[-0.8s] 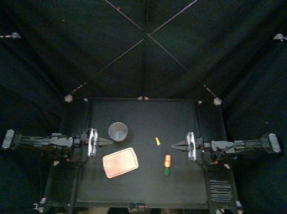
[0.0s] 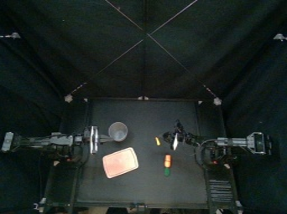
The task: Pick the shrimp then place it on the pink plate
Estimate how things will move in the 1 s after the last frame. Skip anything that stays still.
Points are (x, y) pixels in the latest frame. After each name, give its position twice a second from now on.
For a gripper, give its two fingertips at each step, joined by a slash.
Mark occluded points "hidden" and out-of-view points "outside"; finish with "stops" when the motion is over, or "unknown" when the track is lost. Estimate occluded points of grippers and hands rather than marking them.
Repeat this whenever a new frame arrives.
right gripper: (161, 139)/(164, 134) (156, 141)/(164, 136) (155, 142)/(163, 139)

